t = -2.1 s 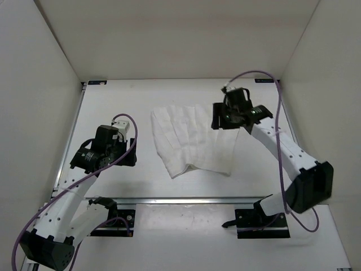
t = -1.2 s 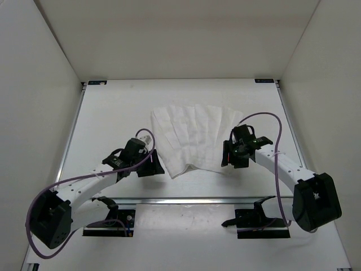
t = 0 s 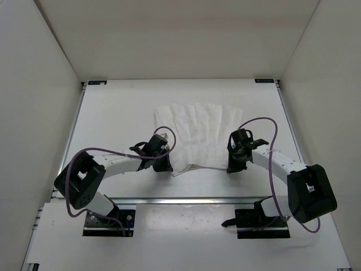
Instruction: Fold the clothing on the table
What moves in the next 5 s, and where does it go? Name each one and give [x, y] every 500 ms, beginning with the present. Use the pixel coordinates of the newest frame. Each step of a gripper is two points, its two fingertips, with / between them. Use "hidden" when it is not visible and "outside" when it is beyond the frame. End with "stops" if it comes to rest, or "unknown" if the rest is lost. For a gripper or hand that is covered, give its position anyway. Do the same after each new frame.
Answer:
white pleated skirt: [197, 136] [193, 138] [190, 136] [186, 125] [177, 127] [177, 101] [177, 141] [177, 141] [179, 143] [187, 150] [196, 161]
robot's left gripper: [172, 169]/[172, 169] [164, 174]/[164, 174] [161, 172]/[161, 172] [143, 105]/[143, 105] [151, 81]/[151, 81] [153, 127]/[153, 127] [146, 170]/[157, 168] [152, 182]/[163, 181] [153, 182]/[153, 182] [148, 179]/[148, 179] [149, 171]/[152, 171]
robot's right gripper: [228, 171]/[228, 171] [224, 169]/[231, 170] [224, 164]/[225, 165] [233, 110]/[233, 110] [206, 86]/[206, 86] [214, 124]/[214, 124] [214, 159]/[222, 160] [216, 163]/[222, 164] [219, 166]/[219, 166] [225, 177]/[225, 177] [233, 174]/[234, 174]

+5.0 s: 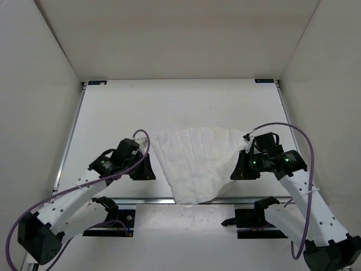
white pleated skirt: [197, 162] [196, 163] [192, 158] [185, 149] [183, 147] [182, 147] [184, 154] [186, 147] [187, 142] [187, 149] [188, 143]
robot's left gripper: [151, 178]/[156, 178] [164, 190]/[172, 190] [174, 185]/[174, 185] [148, 170]/[159, 169] [146, 178]/[155, 177] [151, 177]/[151, 177] [149, 180]/[149, 180] [148, 142]/[148, 142] [153, 148]/[153, 148] [149, 154]/[149, 154] [144, 128]/[152, 121]
robot's right gripper: [231, 178]/[232, 178] [223, 181]/[223, 181] [221, 179]/[221, 179] [214, 180]/[214, 180] [212, 178]/[212, 178] [215, 179]/[215, 179] [221, 186]/[221, 186] [223, 146]/[223, 146] [224, 159]/[224, 159] [223, 165]/[223, 165] [222, 115]/[229, 122]

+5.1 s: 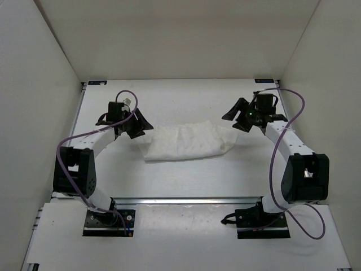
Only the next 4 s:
white pleated skirt: [188, 142] [188, 141] [192, 140] [185, 138] [176, 137] [174, 138] [171, 140] [168, 139] [164, 135]
robot's left gripper: [145, 132]/[153, 126] [142, 156]/[154, 151] [154, 154]/[154, 154] [161, 153]/[161, 153] [160, 152]/[160, 152] [154, 154]/[160, 151] [141, 151]/[149, 147] [137, 156]/[146, 151] [134, 153]/[150, 150]
robot's right gripper: [224, 118]/[232, 124] [223, 144]/[232, 151] [224, 147]/[224, 147] [216, 115]/[216, 115] [169, 138]/[169, 138] [158, 146]/[164, 145] [171, 127]/[171, 127] [158, 141]/[158, 141] [188, 119]/[190, 118]

